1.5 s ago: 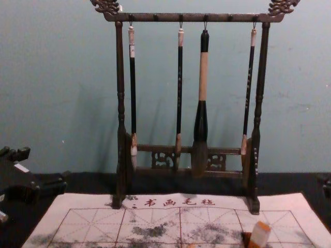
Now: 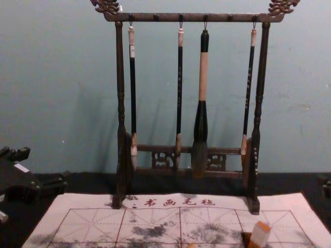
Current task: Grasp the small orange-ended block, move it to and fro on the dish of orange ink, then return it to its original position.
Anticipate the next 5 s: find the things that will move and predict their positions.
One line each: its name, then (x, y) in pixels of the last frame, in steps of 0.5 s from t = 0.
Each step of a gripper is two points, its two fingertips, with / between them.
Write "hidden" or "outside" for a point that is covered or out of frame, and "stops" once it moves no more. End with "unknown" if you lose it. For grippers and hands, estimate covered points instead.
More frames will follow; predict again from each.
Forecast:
small orange-ended block: (257, 245) (257, 245) (257, 245) (257, 245) (257, 245) (257, 245) (257, 245) (257, 245) (257, 245) (258, 236) (260, 205)
robot's right gripper: (322, 178)/outside (321, 178)/outside (301, 212)/outside outside/(303, 229) outside/(281, 225) (238, 245)/(270, 220) (238, 245)/(270, 220) (244, 239)/(263, 224) (254, 234)/(259, 230) (255, 229)/(259, 226) (263, 191)/(268, 188)

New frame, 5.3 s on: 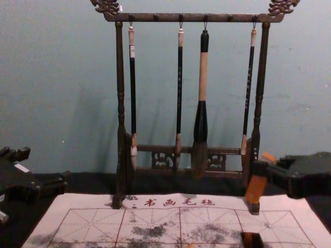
small orange-ended block: (260, 178) (214, 199) (188, 219) (183, 232) (183, 238) (184, 240) (185, 243) (182, 245) (179, 246) (175, 247) (183, 246)
robot's right gripper: (257, 164)/(261, 162) (208, 180)/(212, 177) (181, 209)/(184, 206) (178, 221)/(181, 217) (176, 227)/(179, 223) (174, 228)/(177, 223) (179, 230)/(182, 226) (186, 232)/(189, 227) (183, 242)/(186, 237) (169, 246)/(172, 241) (168, 236)/(171, 232)

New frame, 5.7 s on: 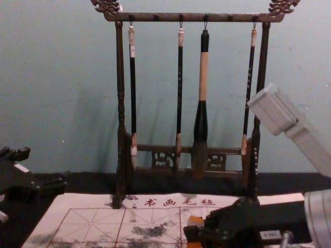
small orange-ended block: (194, 243) (189, 242) (184, 242) (178, 242) (177, 244) (176, 246) (174, 247) (178, 243) (186, 241) (192, 214) (234, 187)
robot's right gripper: (189, 231)/(192, 226) (184, 242)/(187, 237) (168, 242)/(171, 238) (174, 229)/(177, 225) (190, 232)/(193, 228) (185, 242)/(188, 237) (167, 247)/(170, 242) (171, 231)/(174, 227) (181, 228)/(185, 224) (189, 200)/(192, 197) (233, 172)/(237, 170)

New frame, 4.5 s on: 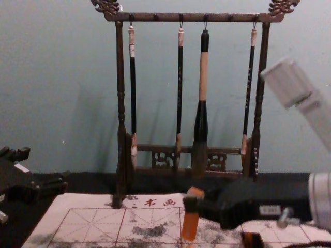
small orange-ended block: (192, 214) (234, 187) (266, 215) (264, 221) (261, 223) (258, 230) (254, 237) (253, 241) (254, 242) (256, 245) (257, 246)
robot's right gripper: (189, 200)/(192, 197) (233, 172)/(237, 170) (264, 200)/(268, 197) (261, 206)/(265, 203) (259, 206)/(263, 204) (255, 216)/(259, 214) (250, 225)/(255, 223) (250, 229)/(254, 226) (245, 230)/(256, 223) (236, 234)/(263, 218) (250, 173)/(287, 158)

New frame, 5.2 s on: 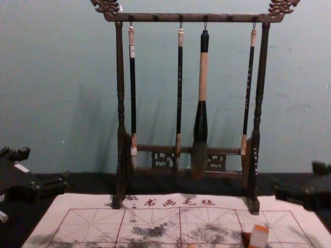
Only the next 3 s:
robot's right gripper: (276, 182)/(316, 166) (284, 206)/(325, 189) (282, 204)/(324, 187) stops

